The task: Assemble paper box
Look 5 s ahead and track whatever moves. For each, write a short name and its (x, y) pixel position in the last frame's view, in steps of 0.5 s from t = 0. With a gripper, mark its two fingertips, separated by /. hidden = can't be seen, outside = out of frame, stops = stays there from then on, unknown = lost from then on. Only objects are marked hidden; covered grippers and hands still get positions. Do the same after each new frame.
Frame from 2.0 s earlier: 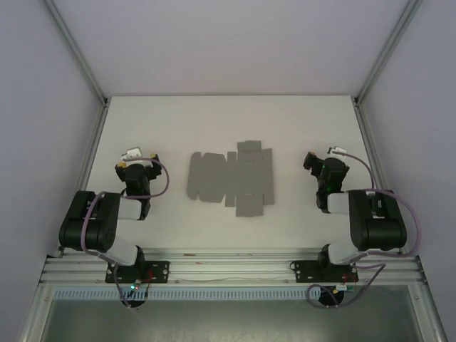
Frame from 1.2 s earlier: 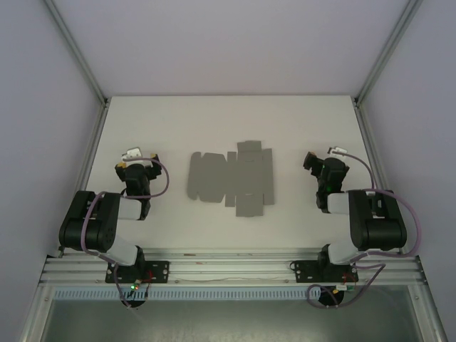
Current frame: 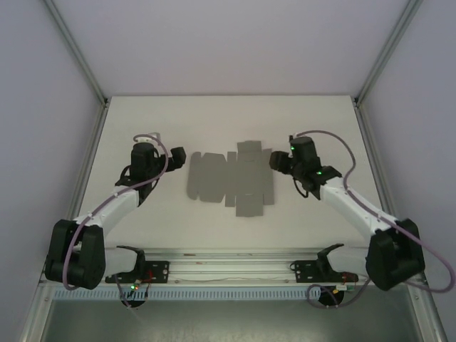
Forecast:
grey paper box blank: (234, 177) (234, 177) (234, 171) (233, 162) (231, 142) (230, 137) (229, 149) (229, 166) (228, 182) (227, 191) (227, 192)
robot's left gripper: (159, 152)/(182, 149) (177, 166)/(197, 163) (195, 168)/(209, 166) (205, 155)/(206, 155) (195, 133)/(196, 134) (191, 136)/(192, 136) (190, 138)/(192, 138) (163, 156)/(184, 148) (200, 145)/(215, 139) (217, 133)/(232, 129) (219, 146)/(234, 144)
robot's right gripper: (270, 158)/(283, 157) (263, 176)/(268, 176) (262, 175)/(266, 175) (262, 172)/(273, 173) (272, 148)/(284, 149) (268, 151)/(269, 150) (267, 151)/(267, 151) (260, 161)/(260, 161) (252, 166)/(252, 166) (248, 164)/(248, 164) (247, 162)/(247, 162)

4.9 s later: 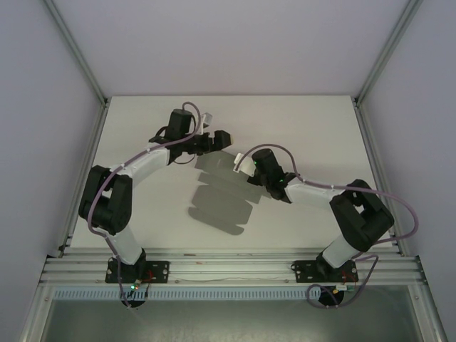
grey paper box blank: (227, 192) (227, 192) (229, 192) (231, 193) (229, 178) (227, 178) (223, 178) (223, 176) (225, 176) (229, 180) (232, 184)
robot's left gripper: (218, 144)/(234, 142) (227, 152)/(235, 150) (229, 154)/(234, 152) (229, 155)/(235, 153) (177, 153)/(196, 147) (182, 164)/(199, 159) (198, 162)/(210, 161) (210, 164)/(213, 164) (211, 164)/(213, 163) (209, 168)/(214, 167) (177, 161)/(197, 157)
robot's right gripper: (247, 163)/(247, 163) (246, 162)/(246, 162) (246, 161)/(246, 161) (248, 163)/(248, 163) (254, 156)/(254, 156) (254, 157)/(254, 157) (251, 159)/(251, 158) (250, 157)/(250, 156) (246, 158)/(246, 157) stops

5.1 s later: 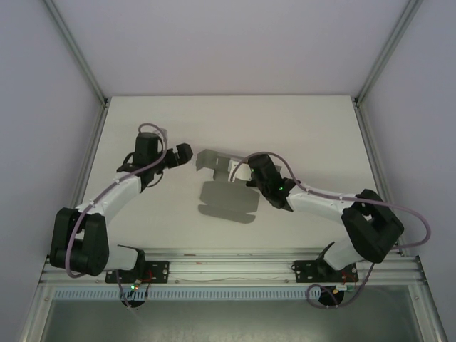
grey paper box blank: (233, 185) (234, 186) (237, 185) (238, 183) (238, 180) (238, 178) (238, 175) (238, 175) (237, 179) (235, 189) (234, 188)
robot's left gripper: (169, 154)/(190, 149) (183, 147)/(200, 146) (206, 160)/(213, 162) (208, 170)/(215, 172) (209, 164)/(218, 168) (218, 161)/(225, 165) (213, 155)/(227, 162) (225, 155)/(229, 158) (224, 156)/(228, 158) (181, 157)/(204, 162) (186, 172)/(201, 174)

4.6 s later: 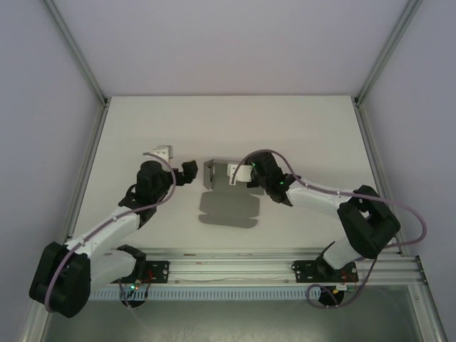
grey paper box blank: (234, 191) (234, 187) (234, 183) (234, 180) (232, 178) stops
robot's left gripper: (171, 158)/(195, 160) (193, 173)/(206, 176) (213, 167)/(221, 171) (186, 152)/(207, 156) (182, 164)/(197, 165) (207, 162)/(218, 166) (214, 155)/(218, 156) (215, 154)/(216, 154) (208, 170)/(215, 171) (211, 165)/(216, 166) (214, 158)/(215, 159)
robot's right gripper: (240, 164)/(240, 164) (236, 162)/(236, 162) (238, 161)/(238, 161) (235, 153)/(235, 153) (233, 154)/(233, 153) (235, 155)/(235, 155) stops

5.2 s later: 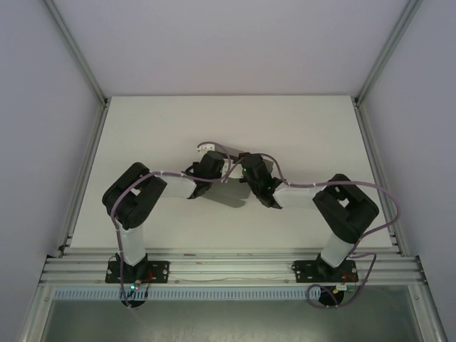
grey paper box blank: (232, 175) (232, 177) (232, 178) (233, 183) (235, 189) (236, 193) (235, 192) (234, 185) (229, 172) (232, 173) (228, 167)
robot's left gripper: (213, 159)/(213, 159) (207, 161)/(215, 162) (213, 157)/(214, 157) (219, 157)/(219, 157) (230, 167)/(230, 167) (233, 168)/(233, 169) (231, 168)/(236, 172) (231, 163)/(232, 163) (219, 155)/(220, 155) (225, 159)/(226, 159) (222, 153)/(223, 153)
robot's right gripper: (236, 156)/(236, 156) (235, 157)/(235, 157) (235, 157)/(235, 157) (238, 172)/(245, 147) (247, 146)/(268, 131) (235, 166)/(250, 156) (232, 168)/(246, 160) (232, 163)/(246, 157) (263, 156)/(285, 143) (259, 171)/(265, 165) (253, 166)/(254, 166)

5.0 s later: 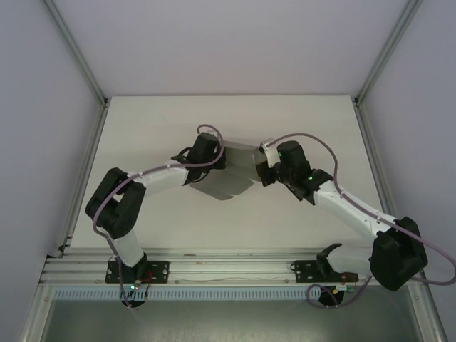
grey paper box blank: (228, 167) (227, 171) (225, 175) (222, 178) (221, 176) (221, 175) (221, 176) (222, 175) (223, 172) (224, 168) (225, 165)
robot's left gripper: (222, 153)/(223, 153) (215, 155)/(216, 155) (209, 155)/(210, 156) (206, 157)/(207, 157) (208, 158)/(209, 158) (216, 156)/(217, 156) (220, 158)/(221, 159) (215, 156)/(215, 156) (212, 156)/(213, 156) (210, 155)/(211, 155) (206, 149)/(207, 149)
robot's right gripper: (253, 166)/(254, 165) (252, 163)/(266, 151) (263, 149)/(288, 138) (249, 162)/(270, 149) (255, 163)/(276, 150) (253, 170)/(255, 168) (251, 175)/(253, 171) (259, 158)/(278, 142) (245, 165)/(263, 151) (239, 146)/(264, 139) (260, 159)/(286, 153)

